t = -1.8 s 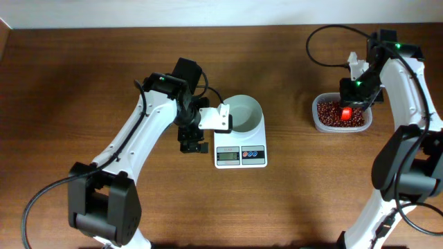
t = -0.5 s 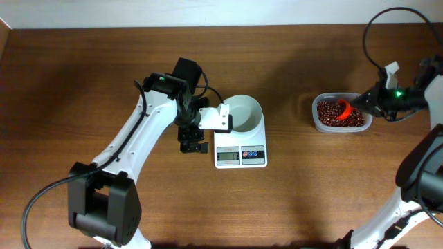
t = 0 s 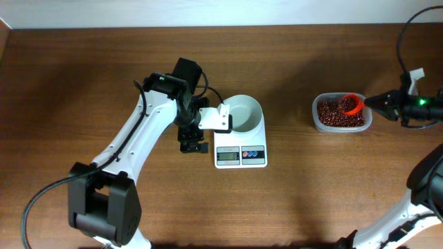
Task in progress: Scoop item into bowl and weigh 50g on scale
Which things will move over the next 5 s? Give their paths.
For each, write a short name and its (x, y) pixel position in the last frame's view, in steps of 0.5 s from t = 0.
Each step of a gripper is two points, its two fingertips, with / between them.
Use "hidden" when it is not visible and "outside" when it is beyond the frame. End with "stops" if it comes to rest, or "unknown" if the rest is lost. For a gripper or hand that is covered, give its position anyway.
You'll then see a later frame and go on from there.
red measuring scoop: (359, 104) (361, 95) (289, 98) (259, 104) (261, 97) (257, 94) (249, 93) (250, 87) (280, 78) (333, 83) (340, 97)
robot's right gripper: (367, 102)/(367, 103) (369, 95)/(370, 95) (297, 96)/(297, 96) (265, 101)/(265, 101) (262, 91)/(262, 91) (258, 95)/(258, 95) (248, 86)/(248, 86) (246, 88)/(246, 88) (279, 71)/(279, 70) (341, 89)/(341, 89) (355, 104)/(355, 104)

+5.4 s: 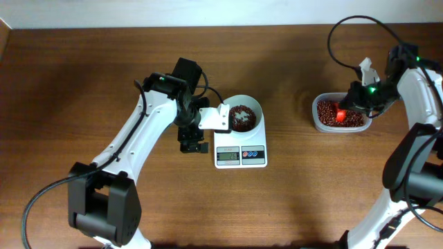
red measuring scoop: (345, 109) (348, 111) (355, 107) (358, 107) (356, 104) (334, 95) (292, 94) (251, 102) (258, 81) (258, 86) (258, 92)
robot's right gripper: (340, 107)/(340, 107) (350, 109)/(350, 109) (363, 103)/(363, 103) (364, 105)/(364, 105) (363, 101)/(363, 101) (358, 93)/(358, 93) (286, 94)/(286, 95) (257, 98)/(257, 98) (263, 79)/(263, 79) (263, 89)/(263, 89) (259, 92)/(259, 92)

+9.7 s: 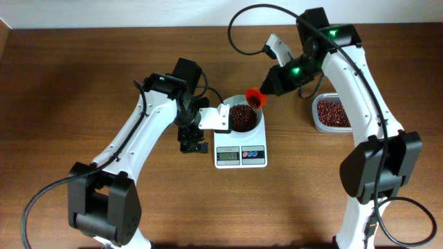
red measuring scoop: (261, 93) (260, 94) (258, 95) (260, 93) (260, 93) (260, 93) (266, 91) (299, 85) (342, 98) (349, 105) (351, 104)
robot's right gripper: (263, 91)/(263, 91) (261, 92)/(261, 92) (262, 91)/(262, 90) (262, 91)/(262, 91) (262, 91)/(262, 91) (262, 91)/(262, 91) (262, 91)/(262, 91) (307, 79)/(307, 79) (346, 95)/(346, 95) (348, 101)/(348, 101) (355, 94)/(355, 94)

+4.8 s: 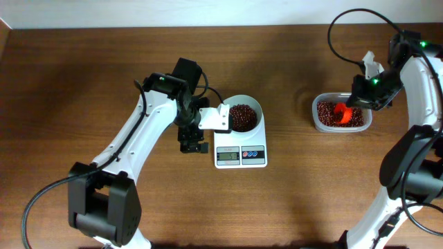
red measuring scoop: (348, 108) (355, 97) (310, 87) (264, 90) (254, 97) (253, 101) (249, 105) (246, 112) (248, 110) (252, 104) (249, 109)
robot's right gripper: (348, 105)/(348, 105) (350, 90)/(350, 90) (316, 81)/(316, 81) (256, 92)/(256, 92) (254, 96)/(254, 96) (252, 100)/(252, 100) (249, 103)/(249, 103) (246, 111)/(246, 111) (250, 107)/(250, 107) (256, 102)/(257, 102) (248, 107)/(248, 107)

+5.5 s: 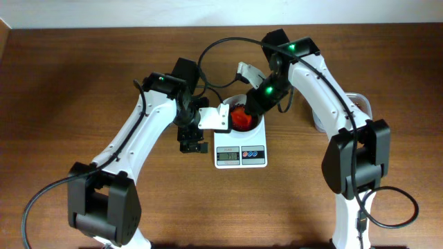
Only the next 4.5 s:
red measuring scoop: (246, 113) (248, 107) (250, 100) (258, 93) (290, 87) (322, 80) (339, 90) (344, 106) (348, 110) (353, 110)
robot's right gripper: (248, 114)/(248, 114) (251, 116)/(251, 116) (255, 97)/(255, 97) (255, 92)/(255, 92) (259, 83)/(259, 83) (319, 72)/(319, 72) (345, 89)/(345, 89) (344, 107)/(345, 107) (347, 107)/(357, 108) (353, 105)/(383, 109)

